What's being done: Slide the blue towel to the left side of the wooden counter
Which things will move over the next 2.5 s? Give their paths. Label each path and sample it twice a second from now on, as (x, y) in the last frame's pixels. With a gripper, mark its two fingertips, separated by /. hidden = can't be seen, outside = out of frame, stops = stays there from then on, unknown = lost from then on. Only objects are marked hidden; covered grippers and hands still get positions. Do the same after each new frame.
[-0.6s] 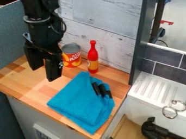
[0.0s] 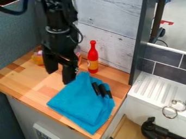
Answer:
blue towel: (84, 102) (84, 102) (84, 102) (69, 98) (54, 95) (39, 91)
black robot gripper: (51, 73)/(67, 84) (63, 92)/(79, 101) (73, 104)/(88, 111) (58, 101)/(74, 107) (43, 98)/(59, 103) (28, 95)/(45, 98)

